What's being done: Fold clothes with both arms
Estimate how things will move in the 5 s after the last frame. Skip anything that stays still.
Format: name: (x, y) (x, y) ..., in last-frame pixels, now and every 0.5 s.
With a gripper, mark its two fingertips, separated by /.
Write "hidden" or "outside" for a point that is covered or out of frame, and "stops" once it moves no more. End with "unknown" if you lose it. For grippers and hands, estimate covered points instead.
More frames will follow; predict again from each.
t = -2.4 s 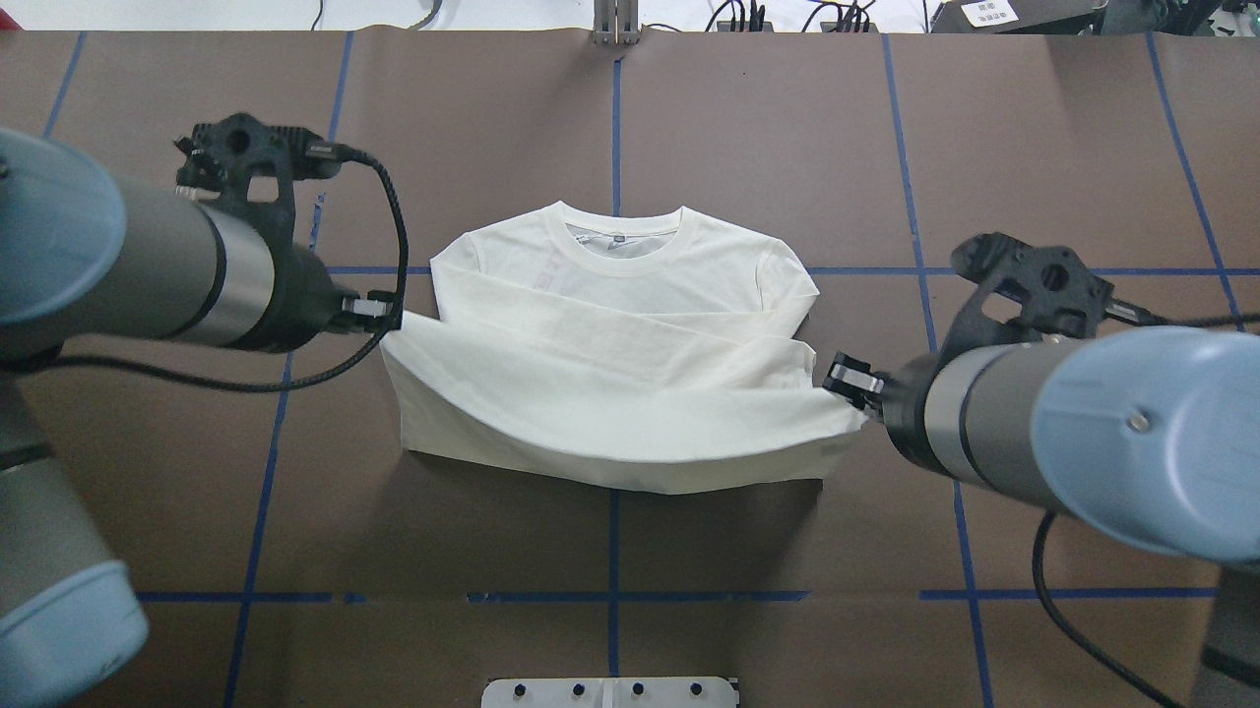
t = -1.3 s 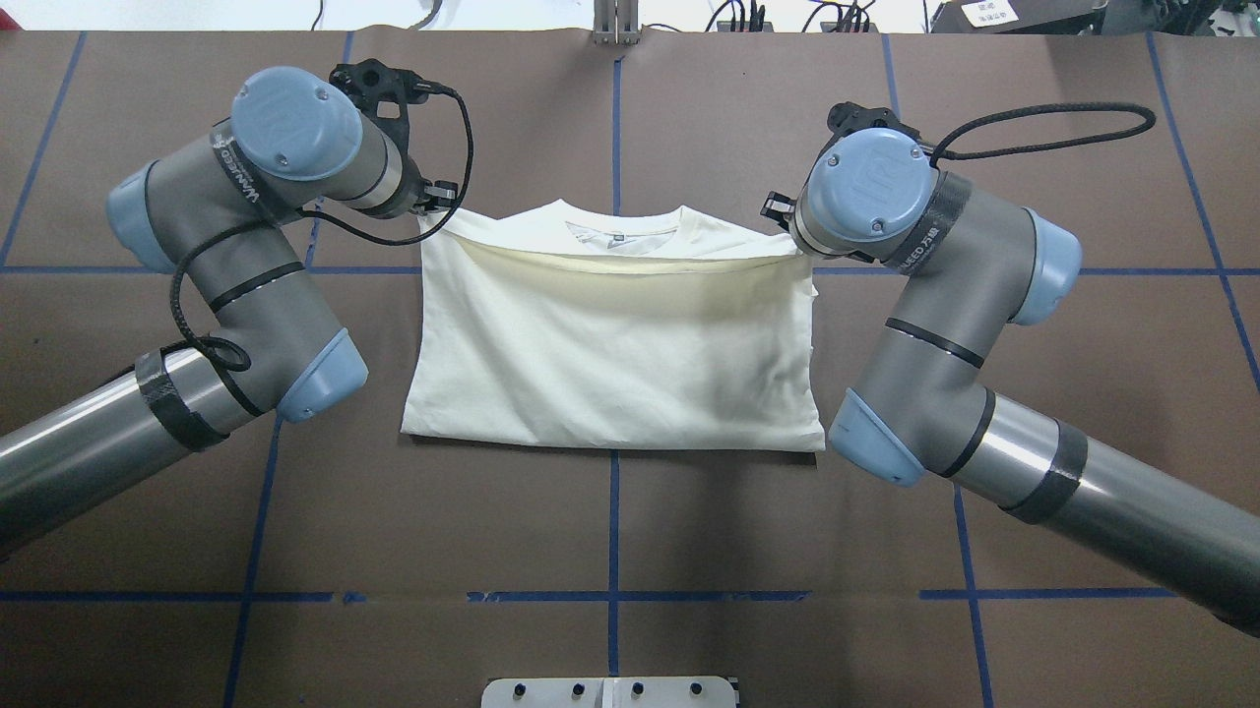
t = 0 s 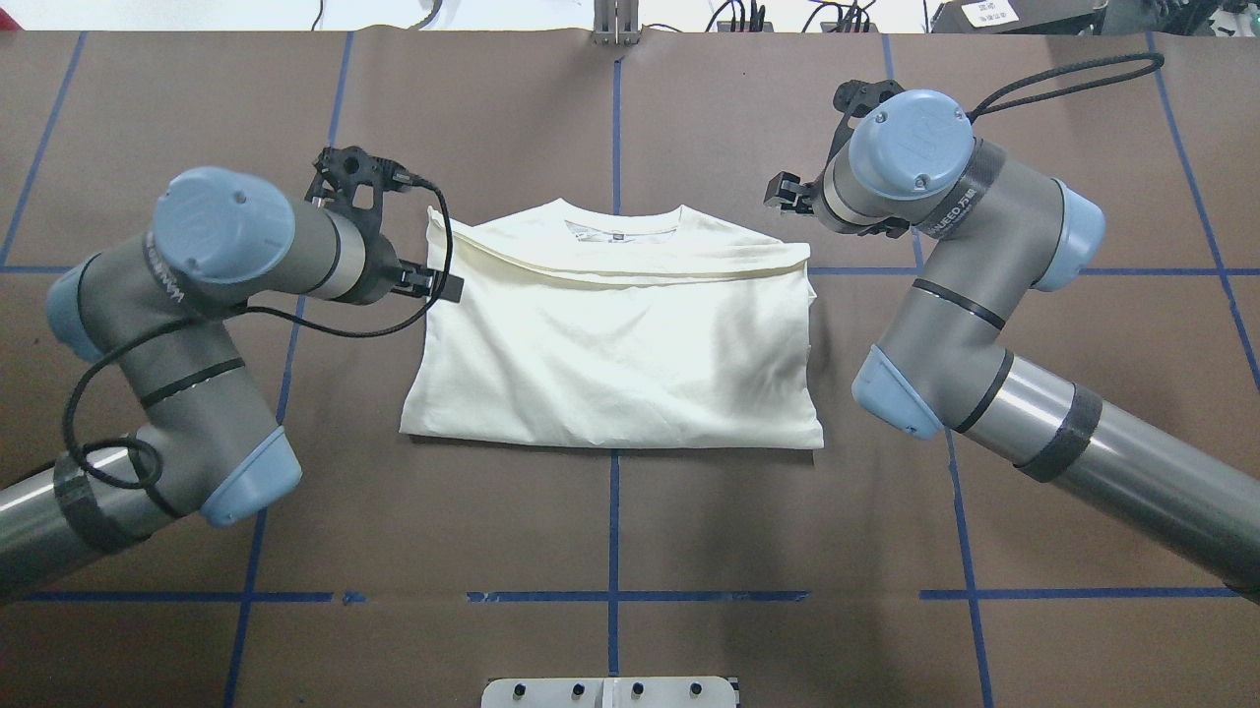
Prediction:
white T-shirt: (614, 334) (614, 334) (614, 334) (608, 331) (593, 321) (552, 288) (537, 261) stops
robot's left gripper: (385, 279)/(451, 294) (390, 386)/(435, 394) (398, 418)/(440, 424) (420, 423)/(422, 423) (381, 366)/(382, 367) (366, 199)/(368, 199) (405, 114)/(407, 114) (390, 91)/(422, 102) (342, 83)/(405, 107) stops
robot's right gripper: (788, 211)/(855, 227) (788, 209)/(858, 226) (788, 208)/(858, 226) (788, 209)/(859, 227) (788, 211)/(858, 229) (784, 212)/(855, 230) (771, 214)/(842, 234) (730, 237)/(800, 256) (655, 228)/(709, 253) (645, 258)/(686, 277) (644, 279)/(685, 296)

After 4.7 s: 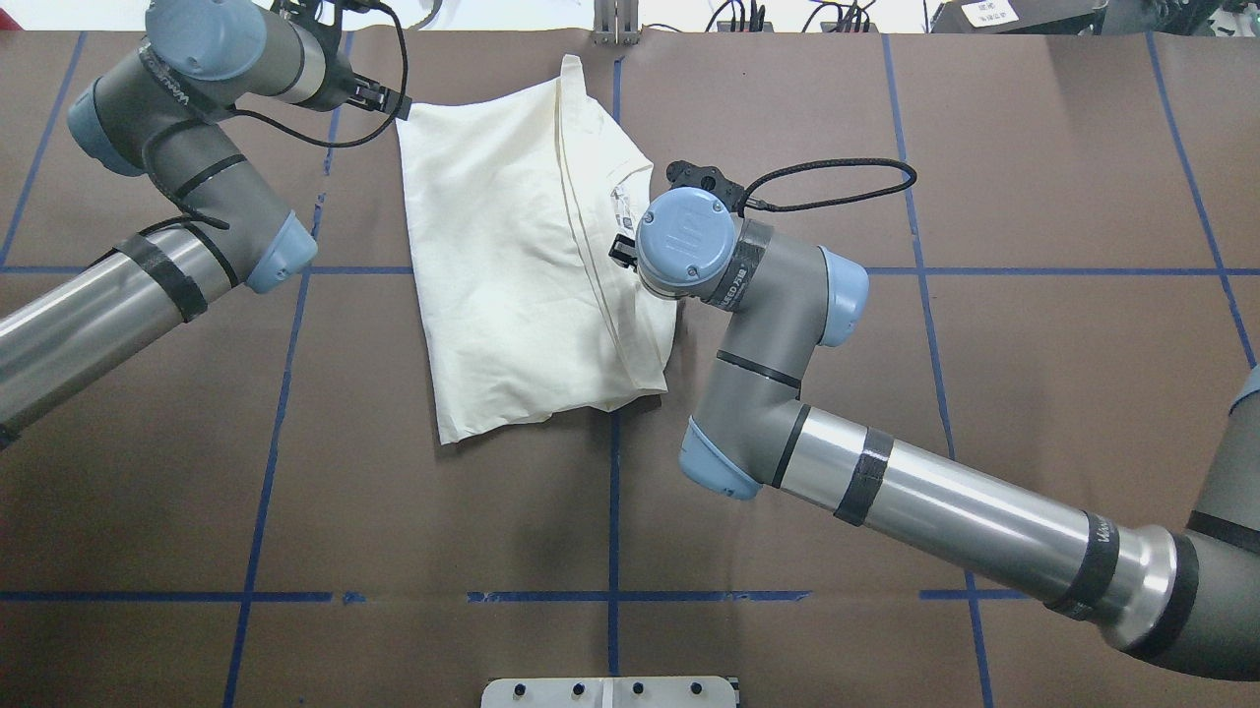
white T-shirt: (533, 258) (534, 258) (535, 258) (581, 280) (616, 307) stops
robot's left gripper: (340, 86)/(402, 110) (341, 90)/(403, 114) (342, 92)/(404, 116) (344, 93)/(406, 117) (349, 91)/(411, 116) (356, 99)/(419, 122) (359, 106)/(421, 129) stops
robot's right gripper: (645, 270)/(685, 288) (645, 283)/(683, 299) (665, 292)/(667, 292) (723, 320)/(724, 320) (743, 368)/(744, 368) (718, 373)/(764, 382) (688, 436)/(763, 419) (696, 467)/(736, 449) (695, 476)/(728, 460) (695, 476)/(726, 461) (705, 470)/(713, 466)

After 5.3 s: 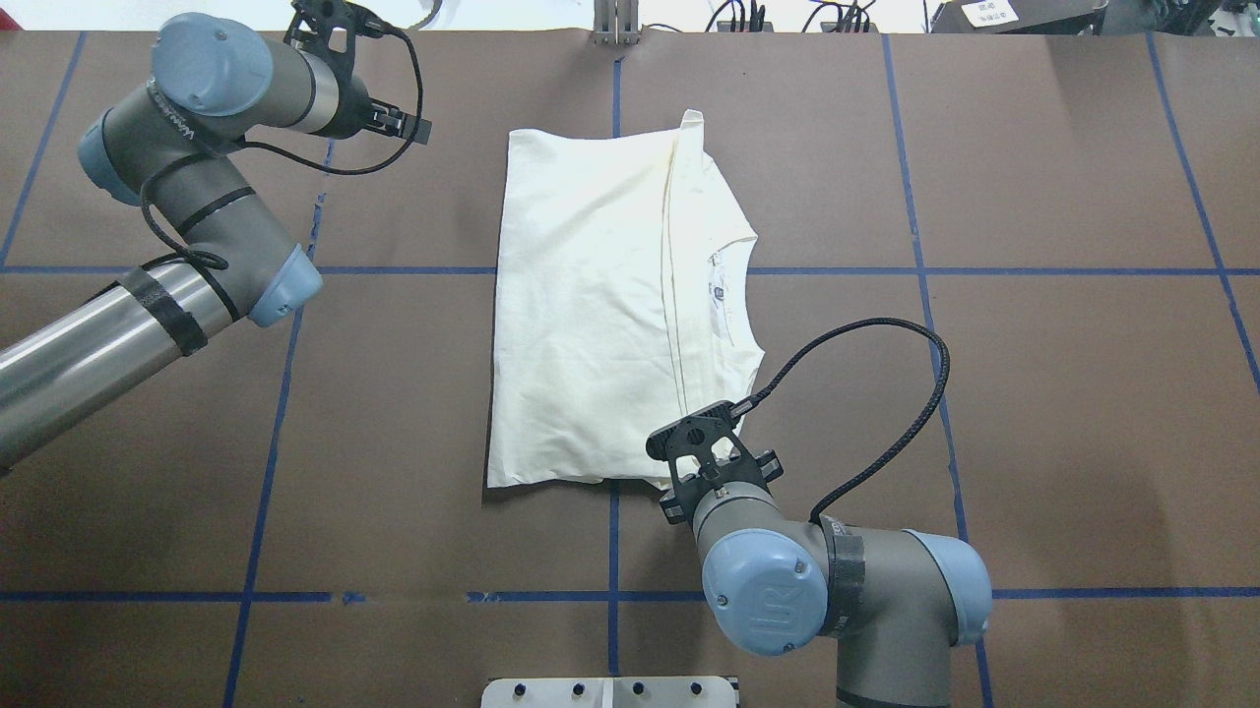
robot's left gripper: (362, 111)/(424, 133) (363, 112)/(425, 134) (365, 115)/(427, 137) (368, 116)/(429, 139) (411, 167)/(472, 182) (429, 300)/(490, 302) (445, 438)/(504, 423) (470, 487)/(514, 467) (486, 496)/(522, 477) (487, 496)/(522, 477) (499, 494)/(531, 476)
robot's right gripper: (709, 463)/(710, 463) (734, 454)/(736, 454) (742, 478)/(744, 478) (720, 479)/(746, 479) (687, 443)/(761, 450) (742, 430)/(808, 453) (761, 407)/(818, 446) (767, 400)/(823, 441) stops

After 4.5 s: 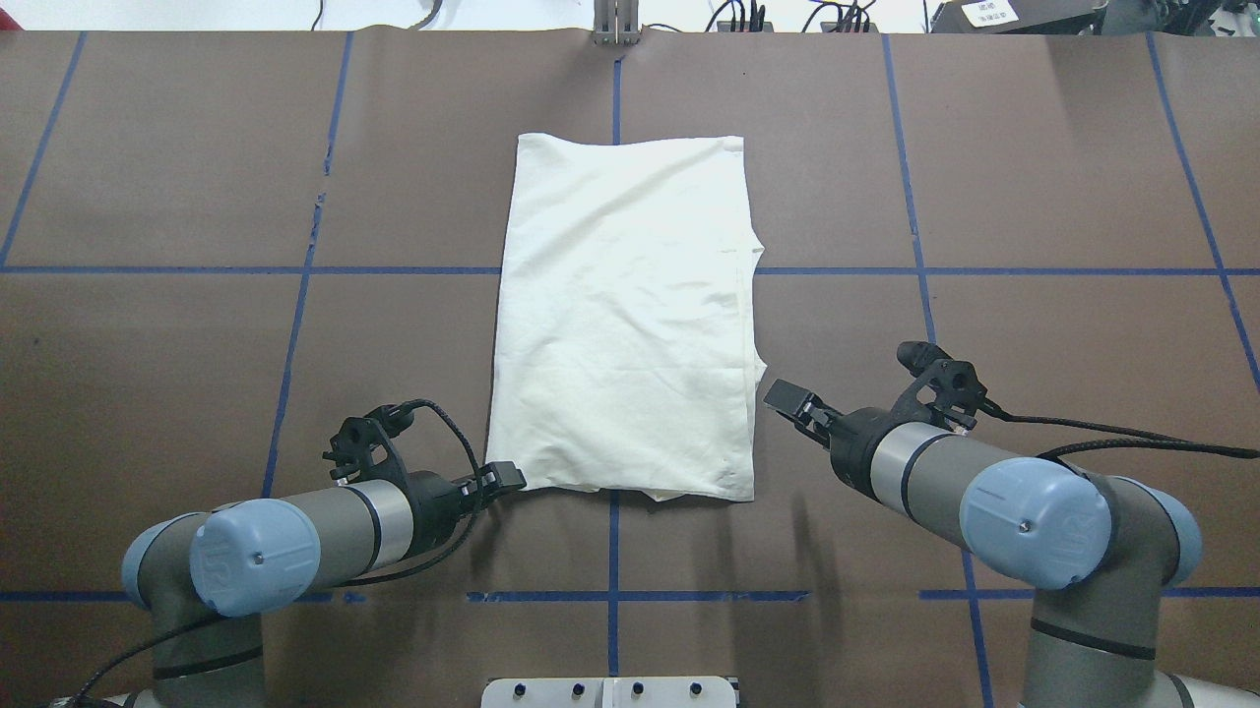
robot's left gripper: (486, 496)/(522, 477) (498, 494)/(531, 476) (505, 488)/(529, 476) (516, 481)/(518, 481) stops
robot's right gripper: (769, 397)/(825, 438) (769, 397)/(825, 438) (769, 397)/(825, 438) (764, 396)/(815, 439) (721, 414)/(756, 458) (682, 438)/(718, 489) (663, 454)/(698, 505) (661, 456)/(695, 506) (662, 450)/(696, 500) stops

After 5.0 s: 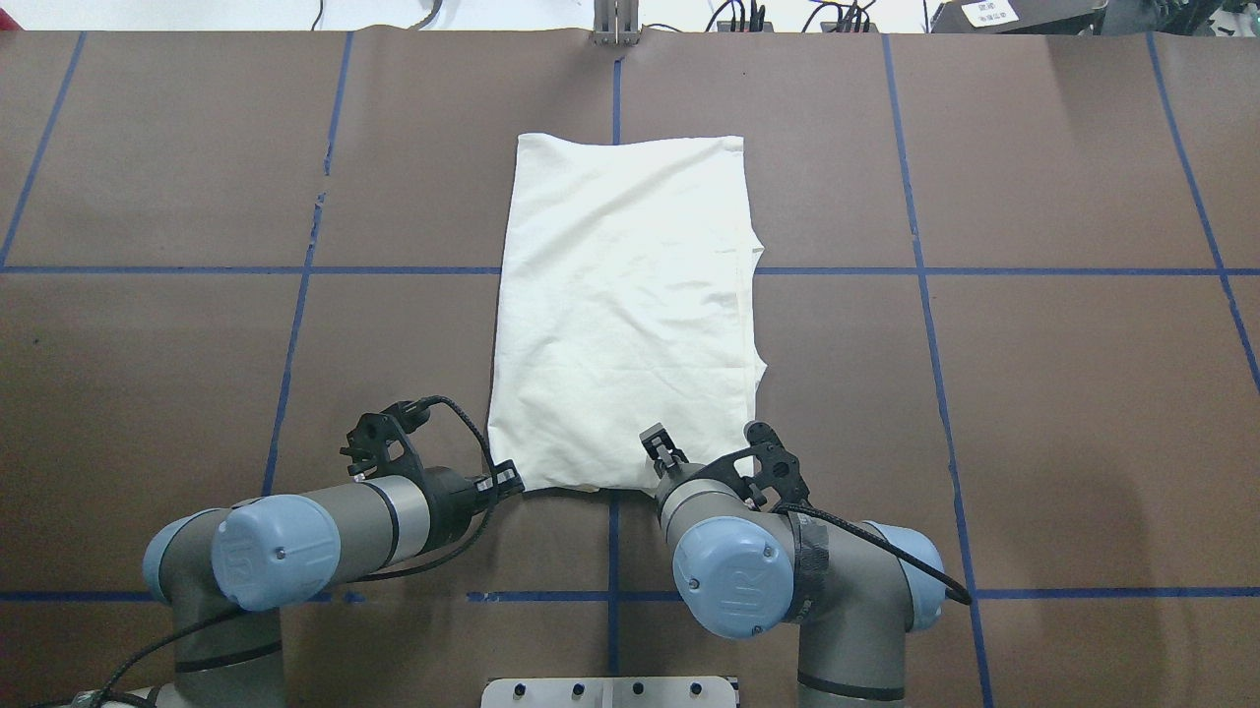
white T-shirt: (626, 321) (626, 321) (624, 338) (622, 357) (617, 372) (607, 378) (602, 375) (602, 366) (603, 361) stops
robot's left gripper: (518, 482)/(519, 482) (518, 482)/(519, 481) (520, 481)/(521, 481) (527, 475)/(528, 474) (510, 499)/(512, 498) (521, 421)/(523, 420) (525, 319)/(527, 318) (522, 283)/(524, 282) (520, 282)/(522, 281) (515, 282)/(524, 280) (464, 251)/(521, 252)
robot's right gripper: (659, 445)/(690, 494) (666, 453)/(682, 480) (673, 463)/(674, 465) (666, 463)/(667, 465) (676, 510)/(678, 513) (682, 445)/(684, 447) (671, 347)/(672, 349) (661, 304)/(662, 306) (663, 300)/(664, 301) (667, 291)/(674, 298) (639, 273)/(687, 304)

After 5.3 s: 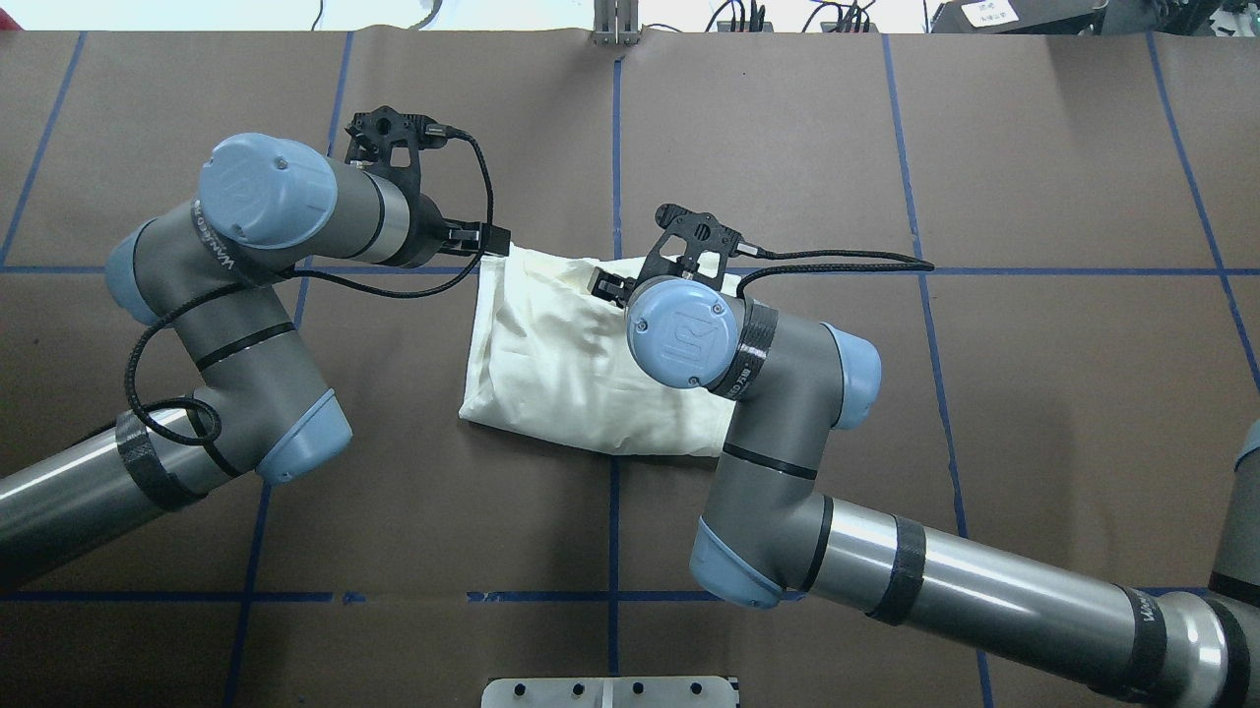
robot's left gripper: (433, 243)/(501, 248) (429, 243)/(497, 249) (429, 245)/(497, 251) (446, 267)/(511, 277) (467, 342)/(522, 359) (489, 373)/(527, 389) (491, 380)/(505, 387) (481, 387)/(486, 390) (460, 380)/(491, 397) (448, 373)/(500, 398) (464, 382)/(520, 387)
robot's right gripper: (619, 286)/(686, 314) (632, 298)/(699, 313) (695, 245)/(759, 258) (710, 179)/(776, 201) stops

